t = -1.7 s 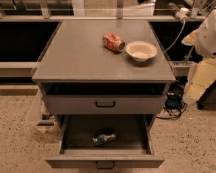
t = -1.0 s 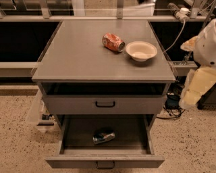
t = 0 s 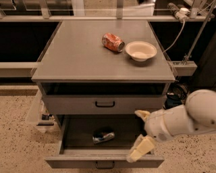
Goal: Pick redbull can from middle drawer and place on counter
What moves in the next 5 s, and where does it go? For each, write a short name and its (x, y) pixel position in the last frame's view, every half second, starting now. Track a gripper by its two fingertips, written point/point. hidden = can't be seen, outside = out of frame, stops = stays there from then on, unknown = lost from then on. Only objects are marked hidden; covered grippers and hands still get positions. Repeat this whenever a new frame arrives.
robot gripper with yellow fingers: (129, 160)/(135, 112) (126, 160)/(135, 114) (120, 167)/(131, 124) (112, 172)/(126, 134) (109, 171)/(126, 133) (109, 165)/(125, 128) (108, 159)/(123, 125) (108, 156)/(122, 124) (106, 155)/(121, 124) (102, 152)/(116, 122) (100, 151)/(114, 122)

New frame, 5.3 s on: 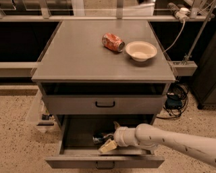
blue and silver Red Bull can: (104, 137) (104, 137) (104, 137) (104, 137) (104, 137) (103, 137) (103, 137) (103, 137) (103, 137) (104, 136) (112, 135)
robot gripper with yellow fingers: (100, 151)/(114, 122) (102, 148)/(117, 120) (102, 149)/(116, 120) (100, 150)/(113, 121) (98, 151)/(109, 122) (98, 147)/(106, 126) (98, 143)/(104, 129) (99, 142)/(104, 130) (99, 141)/(104, 130) (101, 140)/(106, 130) (108, 139)/(115, 129)

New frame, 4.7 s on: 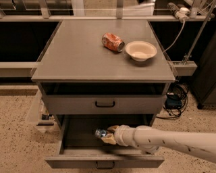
blue and silver Red Bull can: (106, 135) (114, 135) (116, 130) (119, 123) (130, 113) (155, 98) (164, 96) (165, 101) (162, 93) (158, 80) (148, 71)
robot gripper with yellow fingers: (102, 139)/(108, 129) (111, 139)/(119, 129) (113, 135)/(122, 125) (116, 128)/(124, 117) (127, 119)/(134, 107) (152, 103)/(160, 92) (163, 101)/(170, 90) (165, 106)/(170, 94) (162, 97)/(167, 85) (157, 85)/(162, 72) (148, 75)/(152, 63)

